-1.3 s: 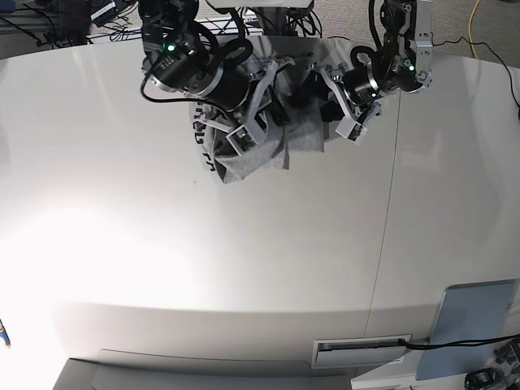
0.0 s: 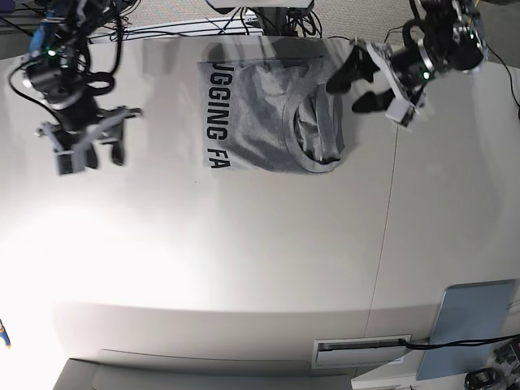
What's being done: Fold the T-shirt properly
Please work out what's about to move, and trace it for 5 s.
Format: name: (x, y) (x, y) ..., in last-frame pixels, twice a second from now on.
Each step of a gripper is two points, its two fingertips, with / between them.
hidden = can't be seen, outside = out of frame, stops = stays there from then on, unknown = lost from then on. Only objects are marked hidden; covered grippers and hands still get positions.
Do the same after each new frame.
grey printed T-shirt: (272, 115) (272, 115) (272, 116) (270, 128) (268, 139) (268, 141) (271, 142) (279, 143) stops
robot's left gripper: (357, 112)/(333, 95) (352, 94)/(336, 83) (326, 66)/(321, 63) (351, 143)/(346, 141) (361, 178)/(351, 172) (330, 146)/(321, 139) (310, 140)/(300, 133) (340, 144)/(330, 139) (340, 157)/(330, 150) (396, 117)/(384, 112) outside
robot's right gripper: (133, 155)/(110, 160) (116, 155)/(96, 158) (187, 158)/(178, 162) (195, 146)/(189, 149) (188, 132)/(183, 135) (187, 135)/(181, 137) (186, 135)/(181, 137) (204, 120)/(199, 123) (210, 106)/(205, 109) (117, 61)/(112, 62) outside

